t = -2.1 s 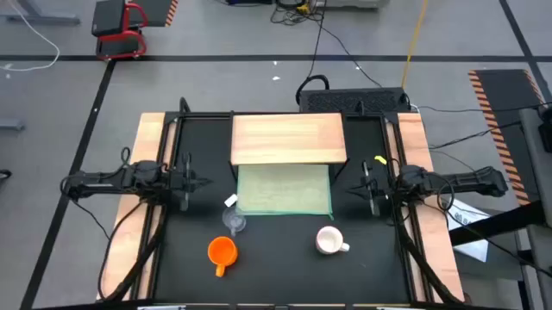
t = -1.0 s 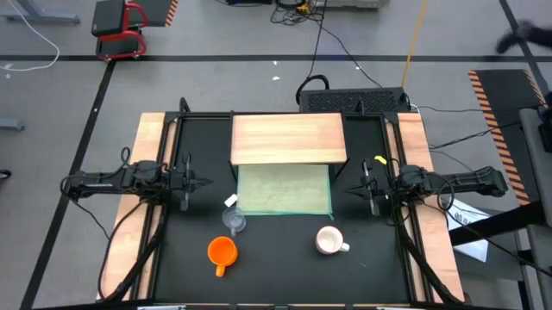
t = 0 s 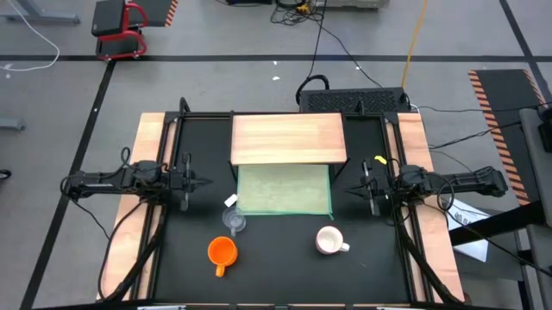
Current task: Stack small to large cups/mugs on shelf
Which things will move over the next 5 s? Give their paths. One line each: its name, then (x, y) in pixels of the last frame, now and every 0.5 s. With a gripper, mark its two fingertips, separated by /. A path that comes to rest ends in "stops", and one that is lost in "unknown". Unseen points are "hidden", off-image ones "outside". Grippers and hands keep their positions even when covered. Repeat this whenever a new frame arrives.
left gripper: (213, 182)/(213, 180) (213, 182)/(213, 180) (213, 182)/(213, 180) (213, 182)/(213, 180) (213, 182)/(213, 180) (213, 182)/(213, 180) (213, 182)/(213, 180) (213, 182)/(213, 181) (213, 184)/(213, 183) (215, 187)/(215, 186) (225, 194)/(225, 192)

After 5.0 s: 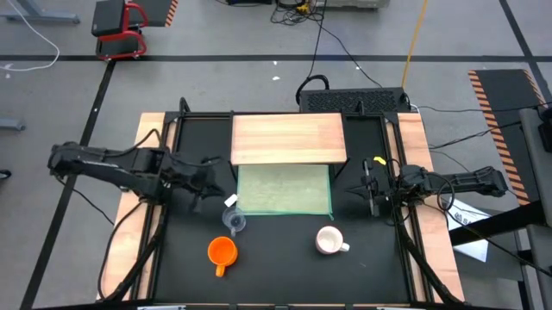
left gripper: (225, 194)/(225, 192) (226, 205)/(227, 203) (227, 208)/(229, 205) (227, 208)/(232, 202) (226, 210)/(233, 200) (225, 213)/(235, 199) (225, 214)/(236, 200) (227, 216)/(237, 203) (229, 218)/(238, 206) (229, 218)/(237, 207) (230, 217)/(235, 209)

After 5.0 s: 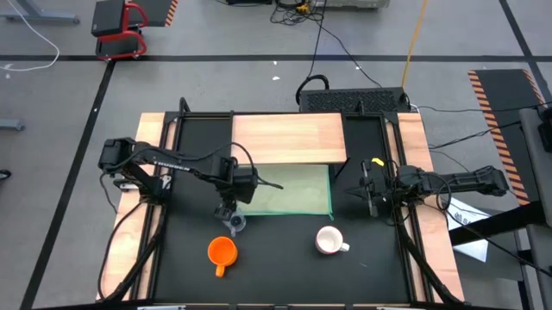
small clear plastic cup: (234, 220) (233, 220) (233, 219) (233, 216) (232, 209) (227, 203) (221, 199) (220, 198) (225, 192) (235, 180) (237, 156)
left gripper: (230, 217)/(235, 209) (230, 215)/(233, 211) (230, 213)/(231, 211) (227, 208)/(229, 206) (225, 199)/(226, 197) (222, 191)/(223, 188) (218, 185)/(219, 183) (216, 185)/(217, 182) (220, 180)/(221, 177) (227, 170)/(227, 167) (228, 146)/(228, 144)

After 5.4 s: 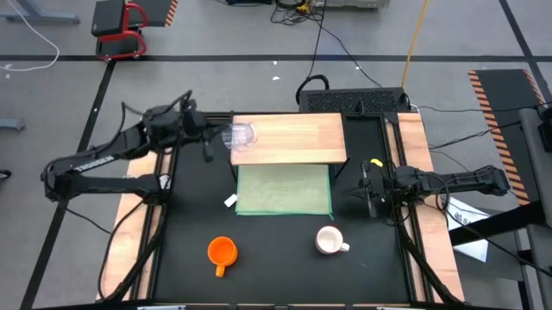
small clear plastic cup: (239, 136) (241, 126) (242, 130) (243, 132) (244, 135) (245, 139) (245, 143) stops
left gripper: (229, 127)/(229, 125) (237, 115)/(237, 113) (239, 119)/(240, 116) (240, 121)/(242, 119) (243, 124)/(245, 121) (245, 127)/(246, 125) (245, 131)/(247, 128) (245, 132)/(247, 129) (245, 133)/(249, 129) stops

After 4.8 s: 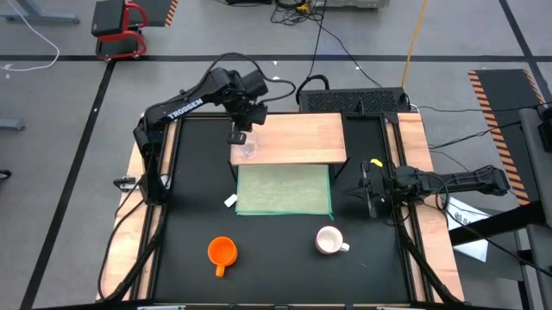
left gripper: (246, 135)/(251, 129) (244, 134)/(251, 126) (242, 128)/(249, 121) (233, 130)/(239, 123) (223, 142)/(228, 135) (218, 158)/(220, 151) (210, 170)/(210, 164) (207, 183)/(208, 177) (210, 199)/(211, 194) (213, 215)/(215, 210) (216, 229)/(218, 224)

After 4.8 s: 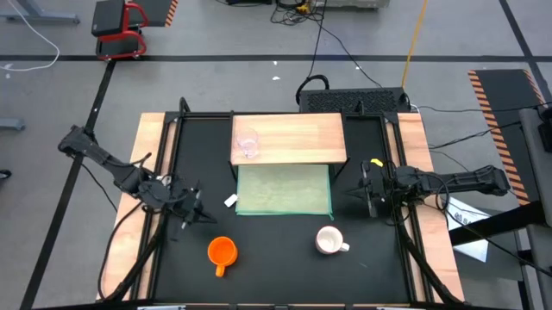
left gripper: (215, 224)/(217, 220) (217, 235)/(220, 230) (218, 240)/(222, 235) (218, 242)/(225, 237) (218, 244)/(225, 237) (217, 245)/(226, 237) (218, 246)/(227, 237) (219, 248)/(229, 239) (221, 249)/(229, 241) stops

